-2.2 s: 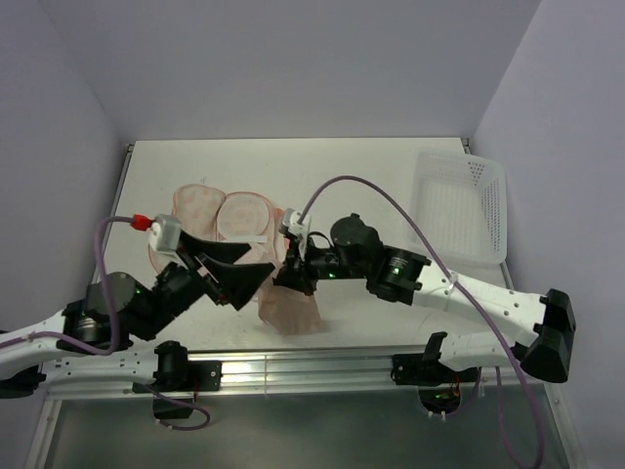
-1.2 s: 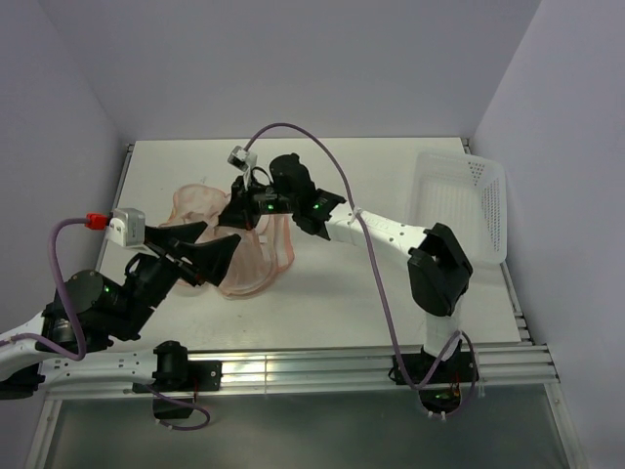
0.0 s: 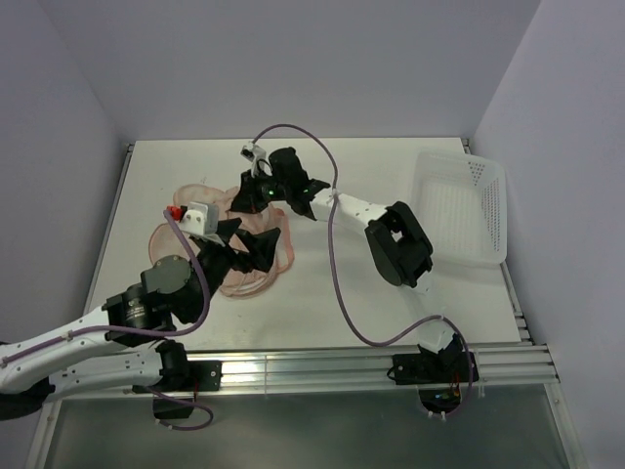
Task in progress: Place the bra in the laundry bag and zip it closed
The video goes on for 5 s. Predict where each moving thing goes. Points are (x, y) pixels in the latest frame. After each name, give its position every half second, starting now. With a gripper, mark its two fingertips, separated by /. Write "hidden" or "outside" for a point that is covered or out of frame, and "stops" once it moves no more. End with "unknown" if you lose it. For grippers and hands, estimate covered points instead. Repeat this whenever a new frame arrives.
robot's left gripper: (241, 219)/(278, 228) (250, 214)/(285, 222) (241, 217)/(275, 224) (219, 198)/(253, 205) (220, 211)/(250, 218) (194, 222)/(225, 219) (187, 221)/(217, 218) (190, 222)/(221, 219) stops
robot's right gripper: (231, 209)/(232, 208) (233, 210)/(244, 204) (232, 198)/(254, 187) (242, 247)/(243, 246) (229, 277)/(231, 272) (227, 298)/(229, 291) (232, 300)/(233, 295) (231, 295)/(231, 295) (229, 293)/(230, 290) (229, 291)/(231, 285) (228, 289)/(230, 285)

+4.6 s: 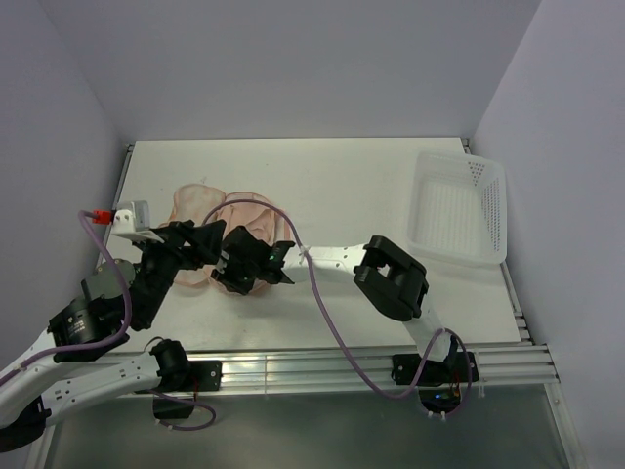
robot's left gripper: (193, 221)/(224, 220) (194, 221)/(225, 221) (194, 222)/(225, 221) (197, 222)/(228, 221) (204, 224)/(233, 222) (218, 227)/(243, 221) (177, 219)/(198, 202) (157, 277)/(177, 252) (145, 274)/(158, 252) (157, 253)/(158, 252) (175, 241)/(175, 241)
robot's right gripper: (229, 290)/(231, 284) (228, 289)/(229, 285) (232, 291)/(232, 291) (225, 280)/(225, 280) (223, 239)/(223, 239) (225, 232)/(235, 226) (265, 232)/(276, 230) (280, 233)/(296, 230) (283, 244)/(297, 242) (280, 242)/(288, 242) (273, 245)/(276, 245)

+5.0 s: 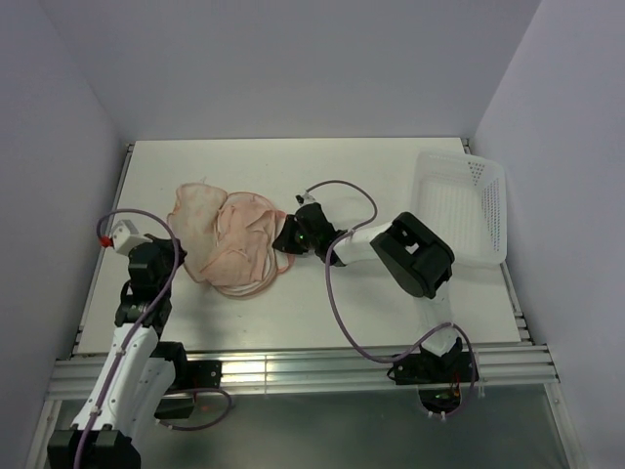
peach patterned laundry bag: (227, 239) (241, 246) (249, 254) (247, 256) (246, 256) (245, 256) (264, 236) (265, 235) (268, 235) (282, 236) (292, 236)
robot's left gripper: (175, 241)/(175, 241) (236, 248)/(236, 248) (255, 263)/(281, 264) (192, 214)/(216, 199) (186, 207)/(207, 190) (198, 223)/(207, 214) (203, 258)/(218, 243) (206, 265)/(223, 250) (215, 265)/(220, 261) (247, 275)/(248, 274) (266, 277)/(276, 270)
robot's right gripper: (273, 245)/(276, 245) (270, 243)/(271, 243) (270, 241)/(275, 242) (283, 226)/(305, 227) (269, 301)/(292, 299) (270, 282)/(273, 282) (295, 217)/(299, 218) (295, 222)/(316, 225) (272, 259)/(289, 264) (301, 209)/(319, 216) (304, 270)/(321, 273)

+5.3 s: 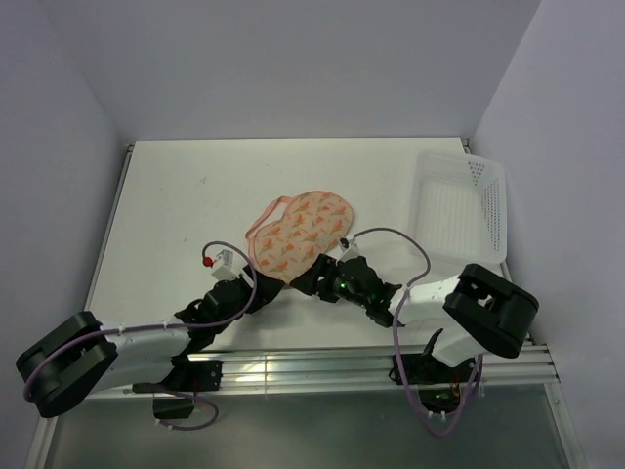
robot's left gripper: (267, 290)/(283, 282) (273, 286)/(279, 284) (274, 283)/(275, 282) (286, 278)/(286, 278) (290, 281)/(290, 281) (265, 283)/(289, 281) (279, 271)/(280, 270) (283, 271)/(284, 270) (281, 272)/(281, 272) (278, 281)/(290, 279) (289, 291)/(296, 290)
robot's right gripper: (292, 281)/(307, 286) (291, 277)/(306, 283) (288, 281)/(303, 287) (288, 276)/(304, 285) (290, 270)/(304, 280) (292, 273)/(304, 283) (292, 274)/(305, 284) (288, 272)/(301, 283) (292, 269)/(301, 278) (297, 271)/(298, 272) (297, 270)/(298, 271)

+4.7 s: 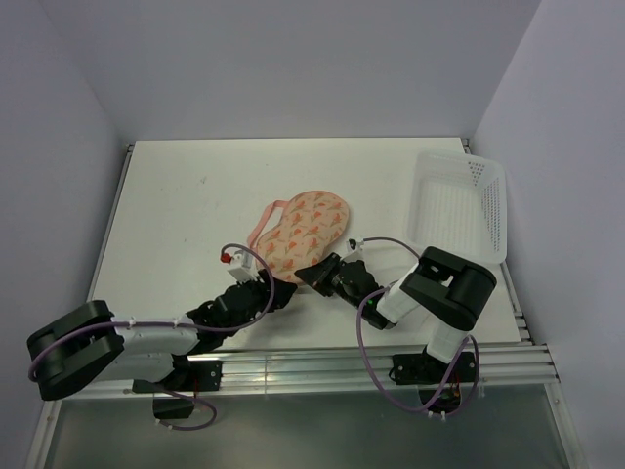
peach patterned laundry bag: (302, 234) (302, 235) (302, 235) (303, 236) (303, 236) (303, 236) (305, 236) (307, 237) (289, 239) (297, 250) (304, 241)
robot's left gripper: (284, 286)/(295, 285) (288, 288)/(296, 287) (289, 285)/(289, 285) (278, 280)/(278, 280) (288, 283)/(301, 282) (286, 279)/(296, 278) (291, 278)/(291, 278) (280, 277)/(280, 277) (266, 273)/(266, 273) (292, 280)/(292, 280) (290, 267)/(290, 267)
robot's right gripper: (297, 271)/(298, 272) (297, 270)/(298, 271) (297, 269)/(298, 270) (303, 273)/(304, 274) (303, 274)/(304, 274) (303, 274)/(304, 275) (303, 274)/(304, 275) (314, 272)/(315, 272) (307, 258)/(323, 268) (305, 278)/(322, 287) (319, 260)/(341, 264)

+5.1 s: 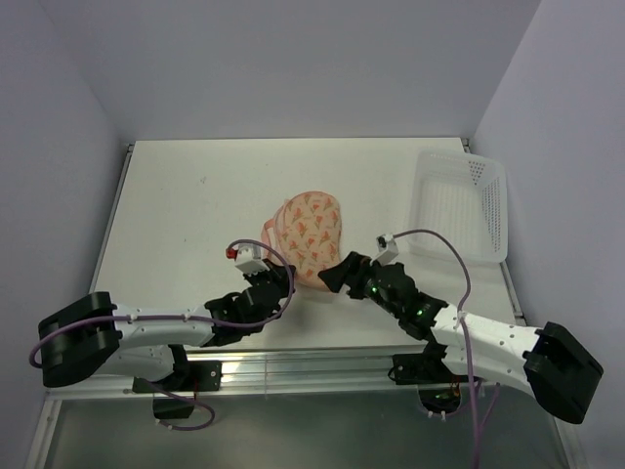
peach patterned laundry bag: (306, 238) (308, 236) (299, 238) (281, 249) (276, 256) (278, 260) (278, 260) (276, 253) (289, 247) (291, 246) (293, 243)
robot's left gripper: (292, 266)/(292, 266) (302, 269)/(302, 269) (299, 275)/(299, 275) (271, 281)/(271, 281) (277, 284)/(277, 284) (292, 281)/(292, 281) (274, 283)/(274, 283) (254, 289)/(254, 289) (288, 282)/(288, 282) (292, 284)/(292, 284) (278, 292)/(278, 292)
robot's right gripper: (320, 272)/(342, 277) (316, 283)/(332, 290) (324, 275)/(324, 275) (334, 263)/(334, 263) (312, 273)/(332, 279) (300, 273)/(314, 279) (316, 260)/(316, 260) (317, 238)/(331, 245) (301, 282)/(317, 286) (295, 277)/(302, 280) (308, 264)/(308, 264)

